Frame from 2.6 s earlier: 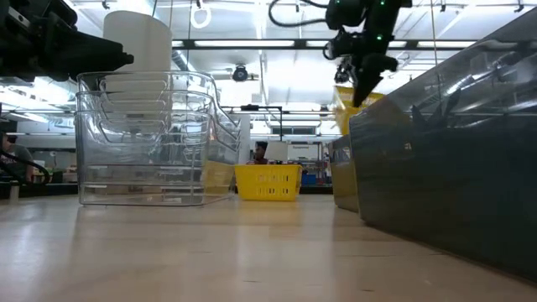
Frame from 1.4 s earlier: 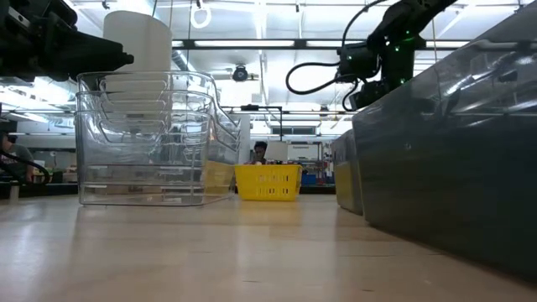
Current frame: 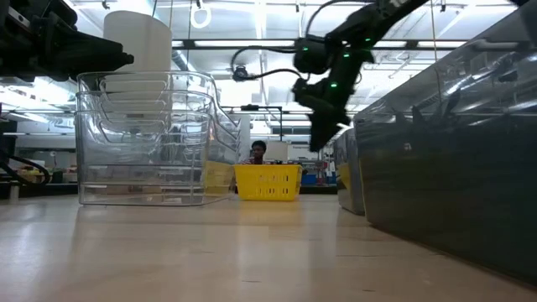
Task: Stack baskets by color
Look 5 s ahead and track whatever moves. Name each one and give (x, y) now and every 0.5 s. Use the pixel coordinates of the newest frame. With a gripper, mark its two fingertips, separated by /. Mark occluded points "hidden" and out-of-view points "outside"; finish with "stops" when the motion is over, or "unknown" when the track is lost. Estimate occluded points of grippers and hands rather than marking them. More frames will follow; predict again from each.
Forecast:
yellow slotted basket: (268, 182) (268, 182) (268, 182) (275, 179) (276, 176) (280, 168) (291, 147) (309, 114) (330, 106) (369, 116) hidden
robot's right gripper: (308, 149)/(312, 150) (273, 156)/(278, 157) (278, 171)/(283, 170) (291, 182)/(294, 181) (296, 184)/(296, 184) (301, 166)/(301, 166) (311, 146)/(311, 146) (328, 115)/(328, 115) (352, 105)/(352, 105) (381, 118)/(381, 118) (416, 133)/(415, 133)

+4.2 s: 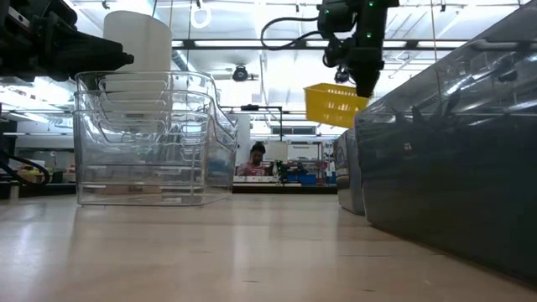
yellow slotted basket: (336, 106) (386, 121) hidden hidden hidden hidden hidden hidden hidden (362, 179) (362, 179)
robot's right gripper: (355, 107)/(355, 107) (394, 121)/(394, 121) (417, 139)/(417, 139) (410, 161)/(409, 161) (399, 172)/(396, 170) (379, 148)/(376, 147) (367, 161)/(362, 156) (343, 170)/(340, 158) (322, 128)/(327, 111) (324, 131)/(323, 125) (364, 114)/(358, 118)

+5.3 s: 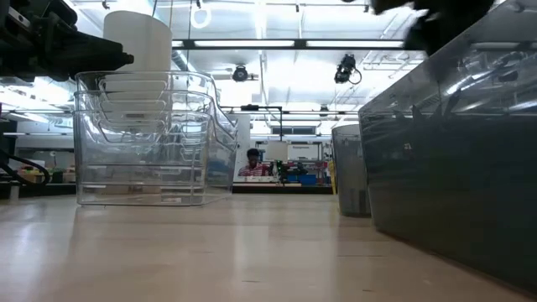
smoky gray plastic bin: hidden hidden hidden hidden hidden hidden (499, 55) (411, 17) (414, 42) (417, 68) (421, 95)
robot's right gripper: (437, 79)/(423, 94) outside outside outside outside outside outside (474, 55)/(474, 55) (448, 67)/(449, 68) (476, 78)/(477, 78) (513, 102)/(514, 102)

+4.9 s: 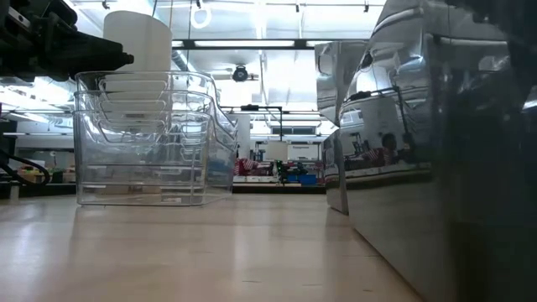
smoky gray plastic bin: (457, 151) (457, 151) (457, 151) (457, 151) (457, 151) (457, 151) (457, 151) (457, 151) (457, 151) (457, 151) (415, 155)
smoky gray plastic bin: (420, 88) (427, 121) (432, 148) (433, 155) (433, 155) (433, 155) (433, 155) (433, 155) (433, 155) (433, 155) hidden
robot's right gripper: (513, 99)/(514, 99) (508, 106)/(515, 107) (512, 100)/(530, 102) (437, 70)/(443, 80) (362, 69)/(360, 80) (325, 69)/(322, 79) (313, 32)/(300, 47) (376, 90)/(339, 92) (357, 115)/(319, 108) (348, 157)/(310, 148) (345, 180)/(329, 176)

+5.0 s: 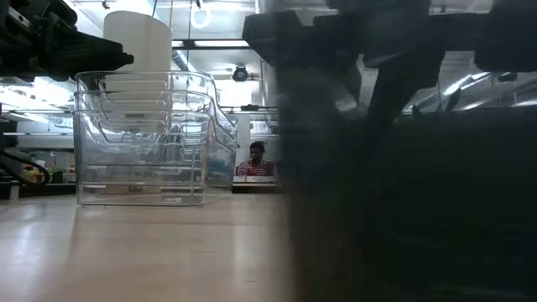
smoky gray plastic bin: (415, 155) (373, 113) (363, 37) (348, 4) (391, 25) (406, 44) (350, 27) (328, 37) (348, 57) (267, 42) (298, 126)
robot's right gripper: (345, 180)/(329, 176) (335, 154)/(333, 154) (302, 63)/(301, 63) (322, 16)/(322, 16) (374, 48)/(374, 48) (399, 73)/(398, 73) (350, 63)/(350, 63) (349, 77)/(349, 77) (360, 99)/(360, 99) (332, 81)/(332, 81) (352, 134)/(352, 134)

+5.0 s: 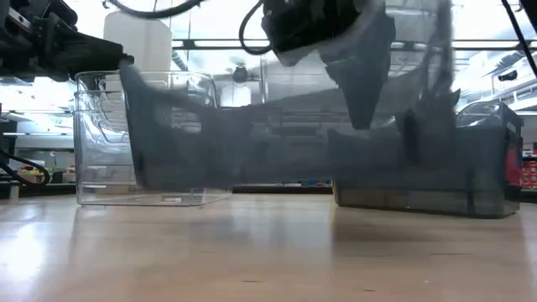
smoky gray plastic bin: (298, 126) (319, 176) stops
smoky gray plastic bin: (426, 172) (426, 172) (426, 172) (426, 172) (426, 172) (425, 172) (421, 168) (417, 155) (418, 172) stops
smoky gray plastic bin: (427, 158) (427, 158) (427, 158) (427, 158) (427, 158) (425, 157) (421, 151) (417, 121) (410, 95) (373, 21) (339, 32)
robot's right gripper: (352, 134)/(352, 134) (362, 135)/(363, 140) (360, 86)/(362, 92) (394, 97)/(398, 100) (411, 122)/(417, 124) (419, 155)/(425, 156) (419, 155)/(419, 155) (410, 112)/(410, 112) (412, 107)/(412, 107) (378, 41)/(378, 41) (302, 7)/(302, 7)

